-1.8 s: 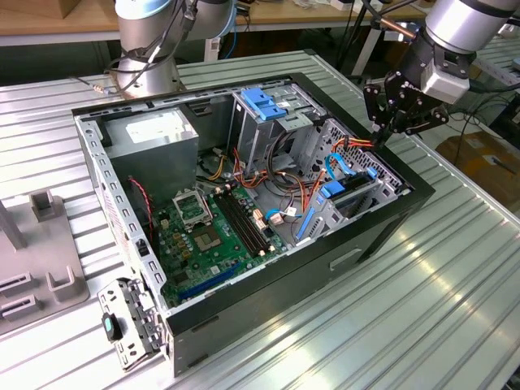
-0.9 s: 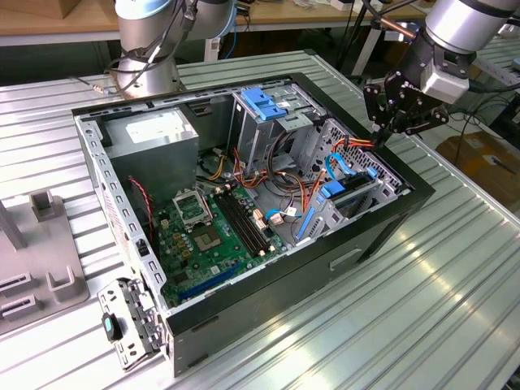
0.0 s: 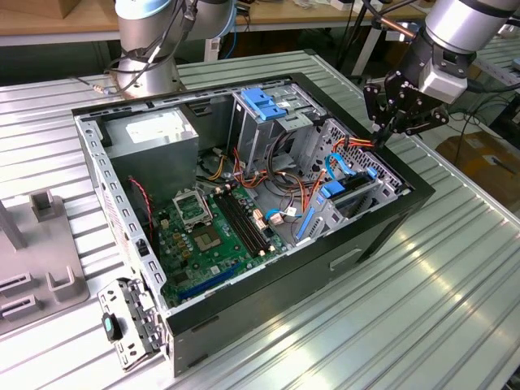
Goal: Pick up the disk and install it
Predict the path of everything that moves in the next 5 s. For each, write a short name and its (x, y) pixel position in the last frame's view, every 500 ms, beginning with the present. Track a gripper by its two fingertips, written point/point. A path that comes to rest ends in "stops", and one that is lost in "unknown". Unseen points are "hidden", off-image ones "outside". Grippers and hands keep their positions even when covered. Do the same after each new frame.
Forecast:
black power cable connector: (376, 146) (376, 146) (376, 146) (376, 146) (375, 147) (374, 147) (373, 148) (372, 149) (368, 150) (364, 152) (363, 152)
gripper: (376, 139)/(380, 140) (376, 139)/(380, 140) (376, 139)/(380, 140) (376, 139)/(380, 140) (377, 139)/(381, 141) (377, 139)/(381, 141) (378, 139)/(382, 141) (376, 140)/(380, 143) (369, 143)/(373, 145) (366, 144)/(369, 147) (365, 145)/(369, 147)

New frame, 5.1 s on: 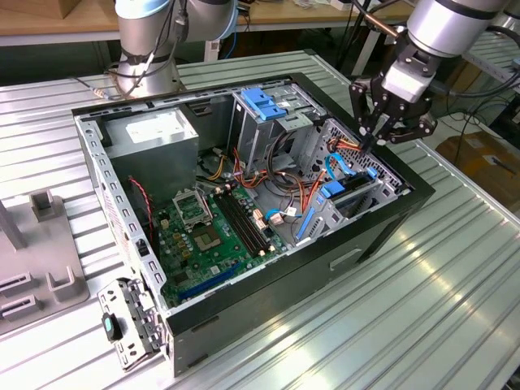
black power cable connector: (363, 152) (361, 154) (360, 155) (360, 156) (359, 156) (359, 157) (359, 158) (360, 160) (361, 162) stops
gripper: (365, 145)/(368, 147) (362, 146)/(366, 148) (363, 147)/(367, 149) (364, 147)/(367, 150) (364, 147)/(367, 150) (364, 147)/(367, 150) (364, 148)/(368, 151) (365, 148)/(368, 151) (366, 149)/(369, 152) (368, 155)/(371, 158) (367, 157)/(370, 160)

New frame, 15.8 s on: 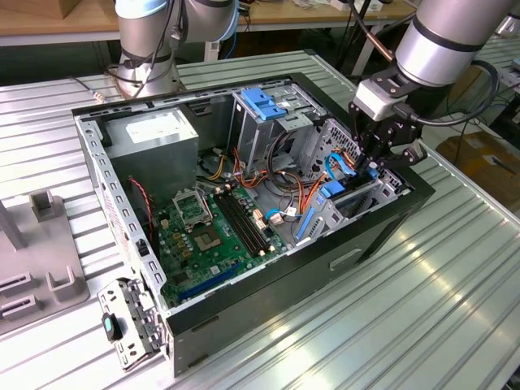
gripper: (362, 166)/(365, 169) (361, 166)/(364, 169) (361, 167)/(364, 170) (361, 167)/(364, 170) (360, 168)/(363, 171) (359, 170)/(362, 173) (359, 170)/(362, 173) (357, 167)/(365, 175) (358, 163)/(367, 173) (362, 157)/(371, 166) (365, 151)/(375, 160)

